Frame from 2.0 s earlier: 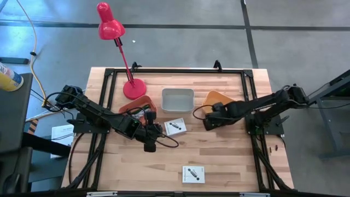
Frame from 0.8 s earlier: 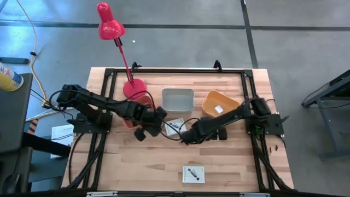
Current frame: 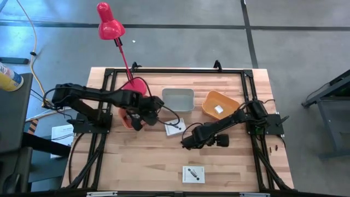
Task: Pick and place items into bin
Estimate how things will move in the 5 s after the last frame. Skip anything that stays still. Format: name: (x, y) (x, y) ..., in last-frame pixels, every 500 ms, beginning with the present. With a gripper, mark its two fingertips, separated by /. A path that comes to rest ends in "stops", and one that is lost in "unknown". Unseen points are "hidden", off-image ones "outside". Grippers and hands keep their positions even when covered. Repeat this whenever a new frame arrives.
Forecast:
robot's right gripper: (210, 141)/(219, 141) (210, 135)/(218, 136) (214, 135)/(223, 137) (214, 129)/(222, 130) (214, 125)/(223, 126) (213, 125)/(222, 127) (214, 125)/(223, 126) (214, 124)/(223, 125) (214, 125)/(219, 126) (209, 130)/(214, 131) (204, 143)/(209, 143)

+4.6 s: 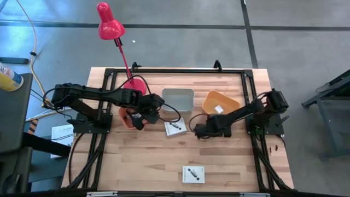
robot's left gripper: (157, 118)/(157, 118) (158, 119)/(158, 119) (161, 118)/(161, 118) (161, 118)/(161, 118) (160, 118)/(160, 118) (157, 119)/(157, 119) (159, 118)/(159, 118) (159, 118)/(159, 118) (165, 119)/(165, 119) (171, 142)/(171, 142) (177, 160)/(177, 160)
robot's right gripper: (208, 133)/(213, 134) (204, 143)/(209, 143) (212, 139)/(217, 138) (217, 127)/(223, 126) (217, 109)/(223, 109) (218, 111)/(223, 110) (217, 112)/(224, 112) (217, 111)/(225, 110) (217, 114)/(224, 109) (216, 141)/(218, 132) (210, 158)/(211, 150)

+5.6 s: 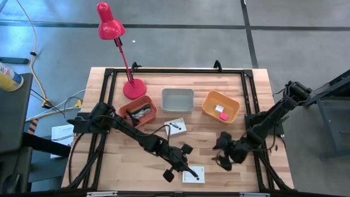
white product box: (194, 175) (194, 175) (194, 175) (192, 167) (189, 154) (192, 142) (197, 137) (196, 140) (196, 147) (198, 153) (198, 153)
robot's left gripper: (190, 171)/(190, 171) (185, 167)/(185, 167) (185, 167)/(185, 167) (183, 173)/(183, 173) (174, 166)/(174, 166) (173, 156)/(173, 156) (175, 154)/(175, 154) (175, 154)/(175, 154) (175, 154)/(175, 154) (183, 148)/(183, 148) (185, 147)/(185, 147)
robot's right gripper: (212, 158)/(212, 149) (207, 181)/(205, 172) (202, 181)/(201, 172) (199, 172)/(199, 163) (193, 150)/(195, 143) (190, 144)/(194, 138) (197, 139)/(201, 132) (193, 137)/(198, 132) (197, 156)/(198, 148) (197, 153)/(199, 145) (203, 161)/(206, 156)

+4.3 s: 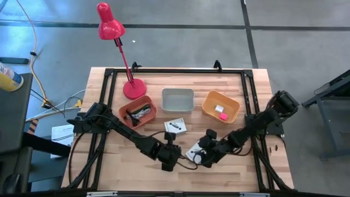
robot's left gripper: (178, 150)/(178, 150) (184, 148)/(184, 148) (185, 147)/(185, 147) (185, 149)/(185, 149) (187, 152)/(187, 152) (190, 145)/(187, 152) (189, 147)/(185, 155) (187, 151)/(185, 159) (187, 151)/(186, 159) (187, 149)/(186, 158) (187, 148)/(187, 156)
robot's right gripper: (196, 154)/(198, 145) (202, 159)/(204, 152) (202, 163)/(206, 159) (204, 165)/(209, 163) (202, 164)/(207, 161) (203, 165)/(208, 160) (201, 161)/(205, 155) (200, 159)/(203, 152) (202, 156)/(205, 149) (207, 154)/(212, 150) (203, 153)/(208, 150)

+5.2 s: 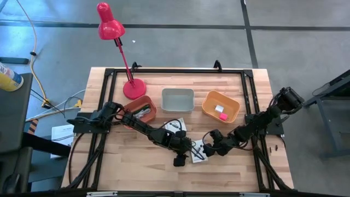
white product box: (199, 151) (199, 151) (199, 151) (199, 151) (198, 151) (197, 151) (197, 151) (197, 151) (195, 147) (191, 140) (188, 122)
robot's left gripper: (187, 148)/(187, 156) (191, 145)/(192, 154) (191, 146)/(191, 155) (191, 147)/(191, 156) (189, 146)/(189, 155) (190, 146)/(190, 155) (190, 146)/(190, 155) (192, 145)/(191, 155) (183, 137)/(181, 147) (164, 126)/(162, 136) (154, 128)/(152, 138)
robot's right gripper: (204, 152)/(209, 150) (203, 152)/(208, 150) (200, 151)/(205, 149) (200, 153)/(205, 151) (200, 155)/(205, 153) (198, 152)/(201, 150) (197, 151)/(199, 150) (197, 151)/(199, 151) (197, 152)/(197, 151) (191, 141)/(191, 141) (189, 120)/(189, 119)

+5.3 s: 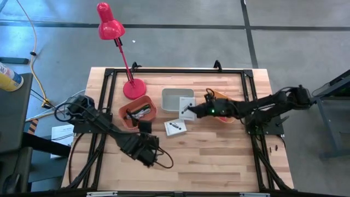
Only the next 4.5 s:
white product box: (187, 109) (183, 96) (179, 97) (179, 97) (177, 99) (175, 101) stops
robot's right gripper: (188, 109)/(189, 108) (186, 94)/(186, 94) (178, 96)/(179, 96) (178, 97)/(179, 97) (178, 97)/(179, 96) (177, 97)/(180, 97) (177, 98)/(179, 97) (174, 103)/(176, 102) stops

